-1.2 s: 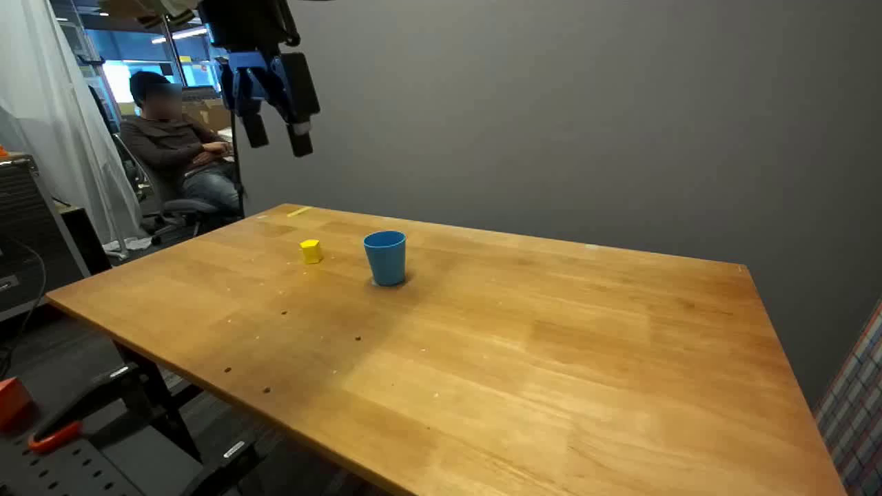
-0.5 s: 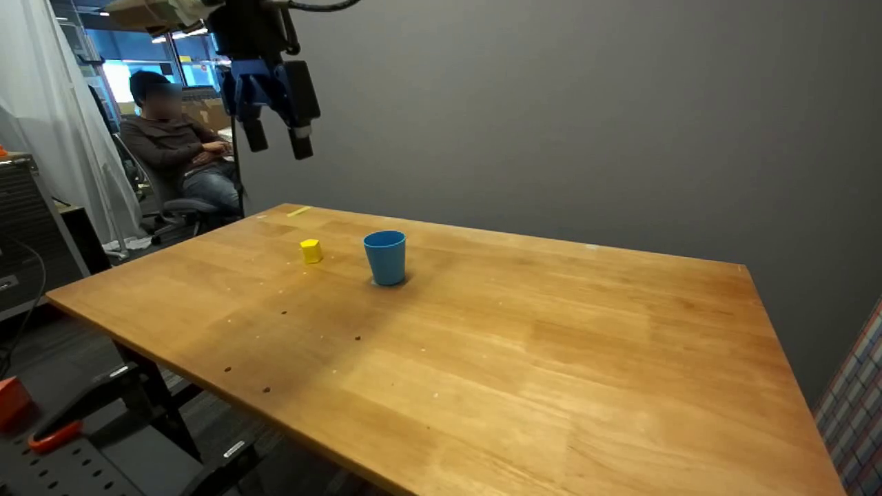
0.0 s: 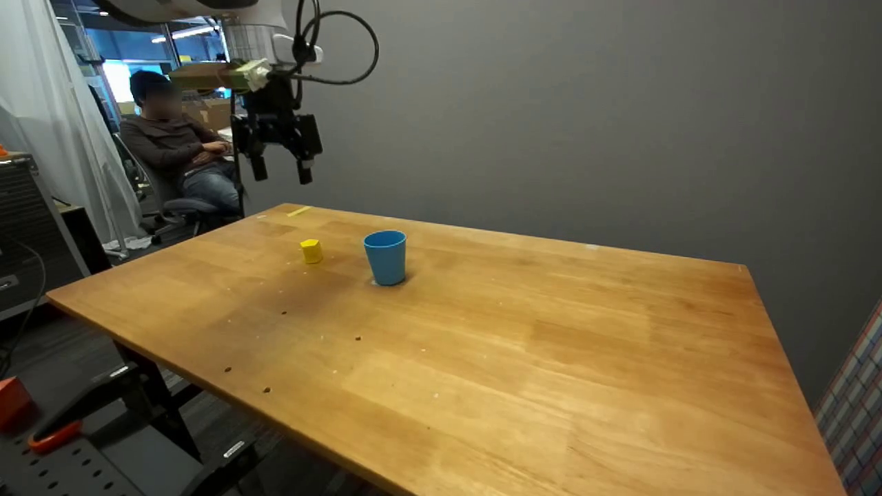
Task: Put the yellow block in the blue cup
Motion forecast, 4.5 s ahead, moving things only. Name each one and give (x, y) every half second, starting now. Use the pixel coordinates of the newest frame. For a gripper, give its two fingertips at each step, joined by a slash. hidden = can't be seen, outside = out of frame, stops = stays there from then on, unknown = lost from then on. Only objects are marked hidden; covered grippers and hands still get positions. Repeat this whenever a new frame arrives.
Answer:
yellow block: (311, 251) (311, 251) (311, 251) (323, 235) (334, 219) (350, 218) (369, 227) (384, 234) hidden hidden
gripper: (306, 183)/(265, 181) (322, 216)/(284, 212) (333, 243)/(296, 238) (332, 255)/(305, 251) (333, 242)/(316, 239) (371, 193)/(356, 192) (388, 220)/(377, 218) (393, 239)/(382, 236) (395, 232)/(378, 227) (389, 176)/(362, 173)

